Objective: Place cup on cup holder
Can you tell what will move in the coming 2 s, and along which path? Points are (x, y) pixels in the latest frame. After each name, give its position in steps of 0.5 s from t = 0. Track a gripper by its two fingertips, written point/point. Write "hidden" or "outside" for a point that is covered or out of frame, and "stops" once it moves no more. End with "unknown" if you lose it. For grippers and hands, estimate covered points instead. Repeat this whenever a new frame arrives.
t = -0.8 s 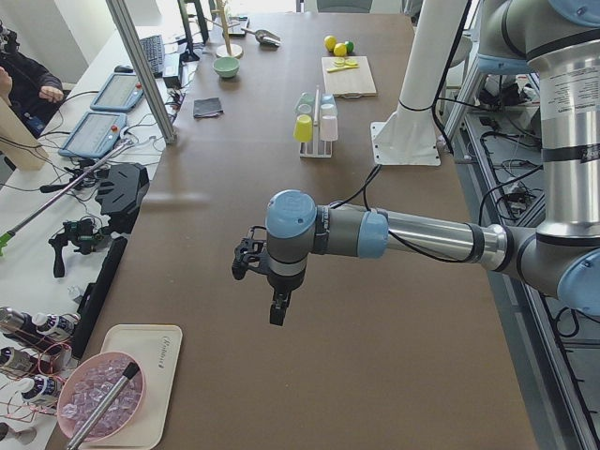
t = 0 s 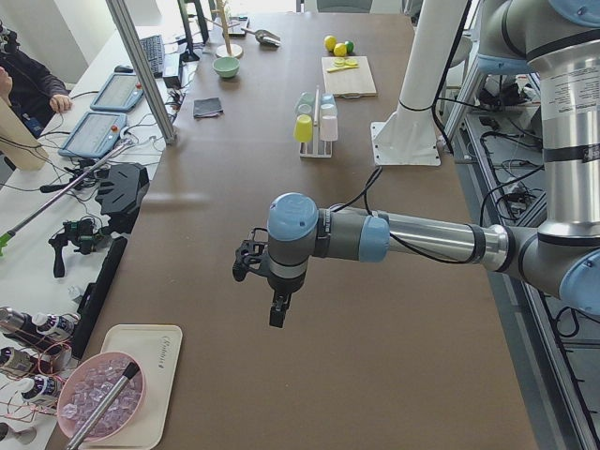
robot's left gripper: (278, 322)/(287, 288) (279, 331)/(289, 297) (285, 339)/(295, 305) stops

